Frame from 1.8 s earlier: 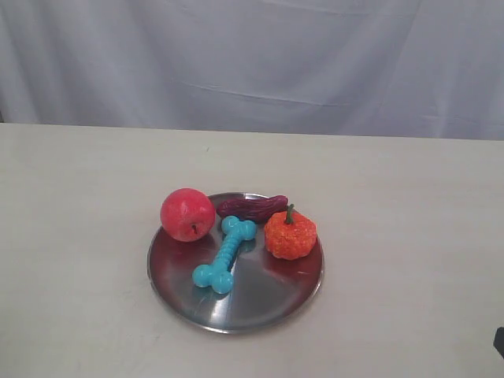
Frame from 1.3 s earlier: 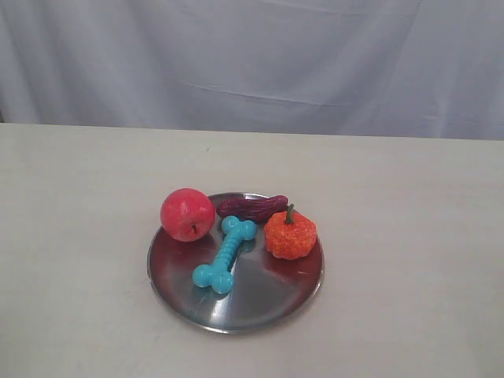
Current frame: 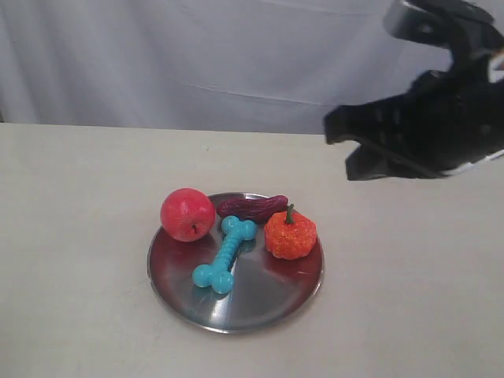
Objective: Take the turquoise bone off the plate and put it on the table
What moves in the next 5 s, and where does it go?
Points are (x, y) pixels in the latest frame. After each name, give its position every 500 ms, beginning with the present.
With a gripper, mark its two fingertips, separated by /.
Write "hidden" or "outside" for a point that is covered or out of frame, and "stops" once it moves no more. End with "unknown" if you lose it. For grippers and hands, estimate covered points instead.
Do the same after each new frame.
turquoise toy bone: (224, 255) (224, 255) (224, 255) (224, 255) (224, 255) (224, 255) (224, 255) (225, 255) (224, 243) (247, 166) (397, 90)
red apple: (187, 214) (187, 214) (187, 214) (187, 214) (187, 214) (187, 214) (187, 214) (187, 214) (180, 221) (172, 241) (173, 233)
robot's right gripper: (354, 174)/(354, 174) (241, 198)/(241, 198) (223, 238)/(223, 238) (198, 239)/(246, 237) (205, 235)/(251, 236) (208, 243)/(251, 244) (208, 247)/(250, 247) (217, 251)/(241, 251) (213, 234)/(235, 236) (232, 155)/(260, 158) (375, 83)/(410, 80)

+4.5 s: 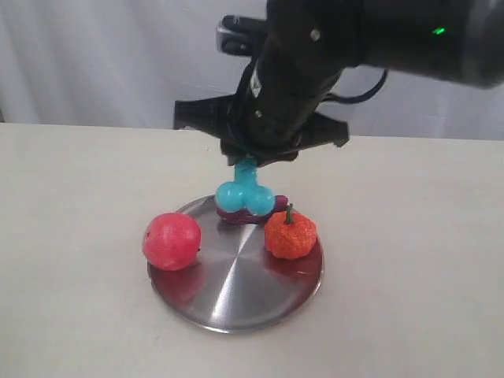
turquoise toy bone: (247, 166) (397, 90) (436, 196) (386, 253) (363, 262) (363, 266) (362, 269) (363, 273) stops
red apple: (172, 241) (173, 233) (187, 223) (194, 217) (188, 222) (190, 220) (192, 217) (191, 218) stops
robot's right gripper: (232, 155)/(260, 158) (375, 83)/(410, 80) (410, 193)/(439, 191) (369, 248)/(392, 245) (347, 254)/(368, 252) (344, 256)/(365, 254) (349, 262)/(370, 260) (345, 264)/(377, 261) (352, 231)/(408, 230) (486, 226)/(496, 226) (496, 327)/(496, 327)

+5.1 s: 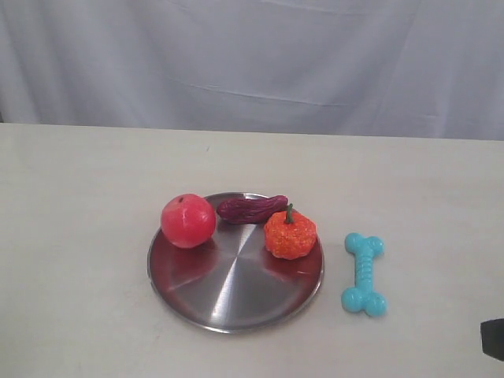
robot's right gripper: (492, 339)/(492, 339) (502, 234)/(502, 234) outside outside outside outside outside stops

